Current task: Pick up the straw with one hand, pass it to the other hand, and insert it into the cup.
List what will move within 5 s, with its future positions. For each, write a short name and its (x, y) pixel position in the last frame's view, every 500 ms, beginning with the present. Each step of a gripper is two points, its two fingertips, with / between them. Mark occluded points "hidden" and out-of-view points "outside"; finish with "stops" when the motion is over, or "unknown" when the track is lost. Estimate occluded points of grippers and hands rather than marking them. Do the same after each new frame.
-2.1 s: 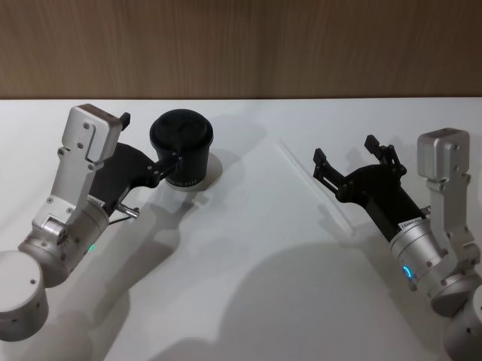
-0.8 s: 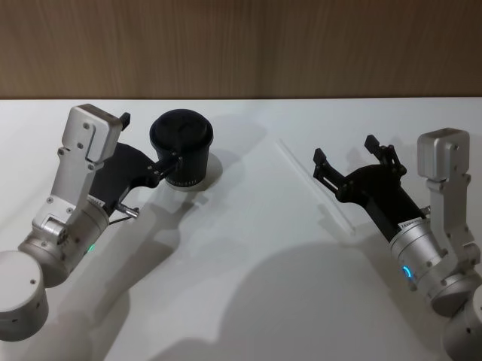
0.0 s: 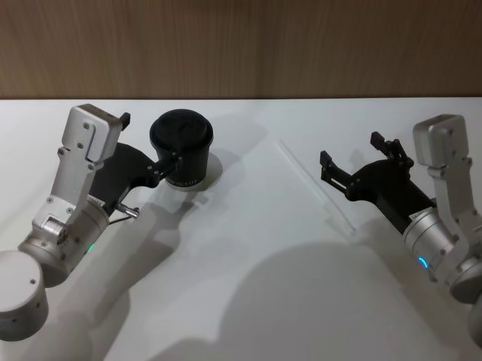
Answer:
white drinking straw: (316, 187) (316, 187) (316, 187) (316, 187) (316, 187) (316, 187) (314, 187) (309, 187) (307, 154) (305, 108) (295, 71)
robot's right gripper: (325, 155)/(374, 136) (328, 175)/(374, 154) (328, 192)/(371, 175) (324, 202)/(366, 185) (317, 210)/(358, 192) (315, 211)/(350, 194) (322, 206)/(339, 199) (328, 208)/(330, 207) (331, 199)/(332, 199) (336, 154)/(337, 153) (324, 98)/(326, 97)

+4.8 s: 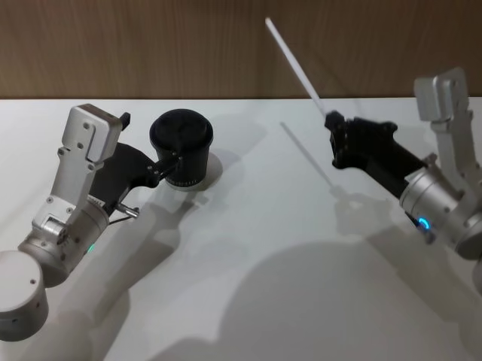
white drinking straw: (304, 78) (277, 55) (250, 33) (230, 14) (238, 11) (245, 7) stops
robot's left gripper: (128, 115)/(178, 142) (128, 115)/(178, 142) (128, 115)/(178, 142) (128, 115)/(178, 142) (127, 112)/(178, 138) (130, 82)/(182, 106) (142, 35)/(192, 53) outside outside outside outside
robot's right gripper: (330, 115)/(331, 114) (308, 66)/(309, 65) (270, 40)/(271, 39) (252, 34)/(254, 33) (262, 27)/(263, 26) (265, 25)/(266, 24) stops

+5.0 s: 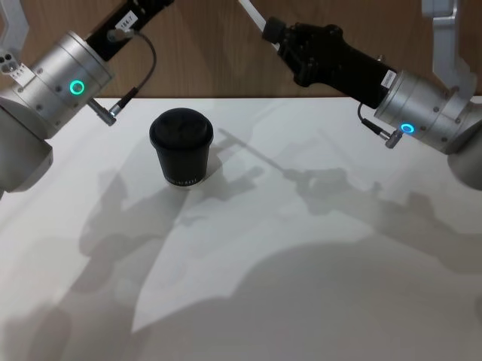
white drinking straw: (247, 6) (247, 6) (247, 6) (247, 6) (246, 6) (244, 6) (242, 7) (231, 9) (206, 14) (180, 18) (155, 32)
robot's right gripper: (266, 24)/(268, 23) (267, 24)/(268, 23) (266, 24)/(268, 23) (267, 24)/(268, 23) (267, 24)/(268, 23) (266, 24)/(268, 23) (261, 26)/(268, 19) (252, 32)/(272, 11) (248, 38)/(278, 7) stops

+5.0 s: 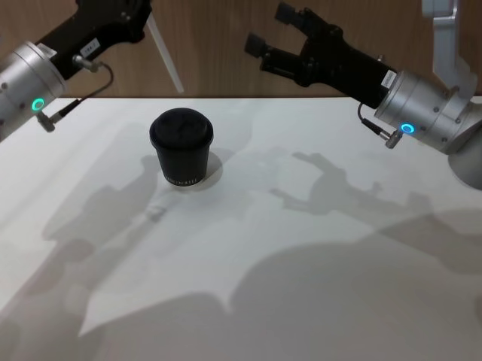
white drinking straw: (155, 32) (148, 42) (142, 48) (143, 57) (143, 59) (144, 60) (150, 73) (155, 105) (157, 112) stops
robot's left gripper: outside outside (144, 7)/(146, 7) (147, 21)/(149, 21) (146, 23)/(148, 24) (147, 24)/(149, 25) (153, 37)/(155, 38) (152, 46)/(165, 51) (134, 36)/(169, 50) (111, 34)/(158, 51) (101, 46)/(150, 64)
robot's right gripper: (248, 38)/(278, 7) (248, 38)/(278, 7) (248, 38)/(278, 7) (248, 38)/(278, 7) (248, 38)/(278, 7) (248, 38)/(278, 7) (248, 38)/(278, 7) (248, 38)/(278, 7) (247, 38)/(278, 7) (243, 41)/(274, 10) (248, 60)/(279, 31)

